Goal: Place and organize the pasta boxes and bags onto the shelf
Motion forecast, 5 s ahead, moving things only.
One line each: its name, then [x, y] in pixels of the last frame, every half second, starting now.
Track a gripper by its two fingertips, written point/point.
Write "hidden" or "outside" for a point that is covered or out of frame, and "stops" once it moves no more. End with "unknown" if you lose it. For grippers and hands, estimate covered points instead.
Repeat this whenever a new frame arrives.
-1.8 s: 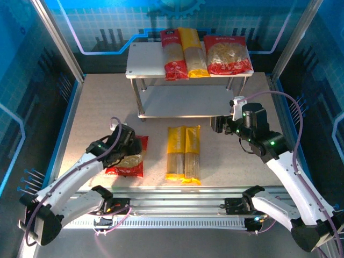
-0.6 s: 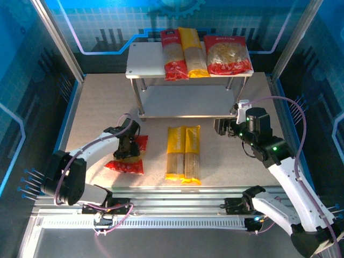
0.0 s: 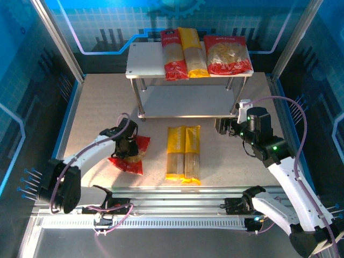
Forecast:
red bag of short pasta: [130, 153] [130, 150] [123, 112] [123, 75] [137, 55] [142, 46] [146, 46] [147, 47] [147, 50] [145, 50] [144, 51]
robot's left gripper: [130, 153]/[134, 152] [128, 148]/[129, 148] [116, 116]/[117, 116] [116, 67]/[117, 67] [132, 51]/[132, 51] [135, 40]/[136, 40] [139, 39]/[140, 39] [140, 41]/[144, 39] [140, 41]/[150, 38] [132, 41]/[134, 41] [138, 63]/[138, 63]

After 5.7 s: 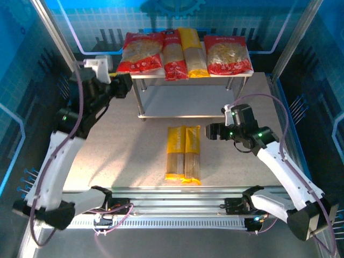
yellow spaghetti bag: [192, 155] [192, 155] [192, 155] [192, 155] [194, 154] [196, 154] [197, 155] [198, 155] [200, 155] stops
robot's left gripper: [119, 75]/[129, 75] [142, 142]/[150, 144] [151, 147]/[159, 148] [152, 147]/[160, 148] [151, 147]/[159, 147] stops
robot's right gripper: [209, 130]/[226, 128] [195, 158]/[212, 155] [189, 159]/[207, 157] [184, 158]/[201, 155] [187, 158]/[204, 154] [189, 159]/[206, 155] [192, 159]/[200, 156] [195, 157]/[201, 155] [200, 140]/[206, 139] [196, 158]/[214, 153] [194, 161]/[211, 155]

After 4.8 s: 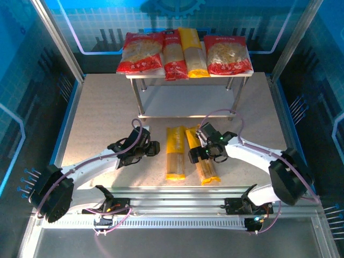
yellow spaghetti bag: [202, 155] [202, 155] [201, 155] [201, 153] [203, 138] [205, 120] [206, 104] [205, 101] stops
robot's left gripper: [149, 147]/[157, 146] [148, 146]/[156, 146] [147, 146]/[156, 145] [147, 145]/[156, 145] [147, 145]/[155, 145] [147, 144]/[155, 144] [147, 144]/[155, 144] [146, 145]/[154, 144] [145, 146]/[154, 145] [147, 146]/[157, 145] [160, 154]/[172, 154]
robot's right gripper: [193, 158]/[211, 153] [193, 162]/[209, 156] [197, 160]/[205, 157] [200, 157]/[203, 156] [203, 128]/[206, 127] [207, 116]/[210, 115] [205, 107]/[208, 107] [203, 103]/[207, 102] [200, 103]/[213, 102] [201, 103]/[219, 103] [203, 118]/[222, 116]

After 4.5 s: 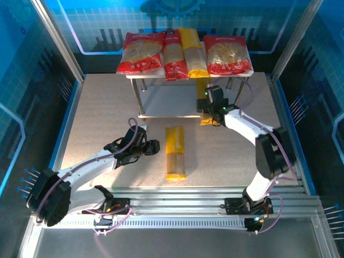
yellow spaghetti bag: [175, 153] [175, 153] [175, 153] [175, 153] [175, 152] [173, 148] [164, 134] [172, 111] [176, 104] [178, 102] [180, 99]
robot's left gripper: [147, 146]/[157, 145] [160, 154]/[172, 154] [166, 150]/[183, 151] [167, 151]/[183, 153] [172, 151]/[177, 152] [173, 152]/[175, 152] [163, 133]/[165, 133] [172, 109]/[175, 109] [174, 106]/[176, 106] [176, 102]/[178, 102] [178, 98]/[181, 98]
robot's right gripper: [202, 103]/[220, 103] [203, 119]/[222, 117] [204, 127]/[223, 125] [208, 127]/[226, 126] [209, 126]/[227, 126] [209, 127]/[228, 126] [210, 128]/[228, 128] [202, 143]/[219, 141] [201, 146]/[218, 144] stops

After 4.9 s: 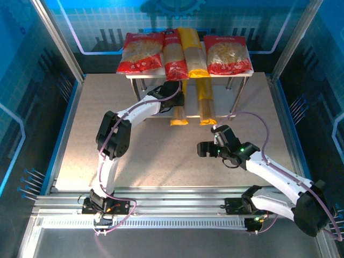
robot's left gripper: [178, 98]/[180, 98] [174, 100]/[183, 100] [169, 102]/[186, 102] [164, 104]/[181, 105] [158, 113]/[171, 114] [156, 115]/[169, 117] [159, 118]/[172, 119] [150, 118]/[167, 119] [118, 117]/[139, 116] [106, 131]/[125, 129] [110, 122]/[129, 121]
robot's right gripper: [200, 148]/[218, 146] [201, 148]/[218, 147] [201, 148]/[218, 147] [201, 148]/[218, 147] [200, 148]/[218, 147] [200, 148]/[218, 147] [200, 148]/[218, 146] [202, 144]/[220, 143] [226, 124]/[247, 127] [234, 123]/[254, 128] [236, 123]/[255, 127]

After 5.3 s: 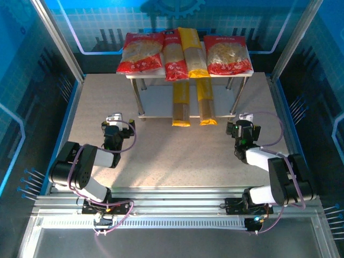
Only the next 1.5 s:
robot's right gripper: [234, 123]/[253, 126] [227, 119]/[246, 119] [225, 122]/[243, 120] [225, 121]/[244, 120]

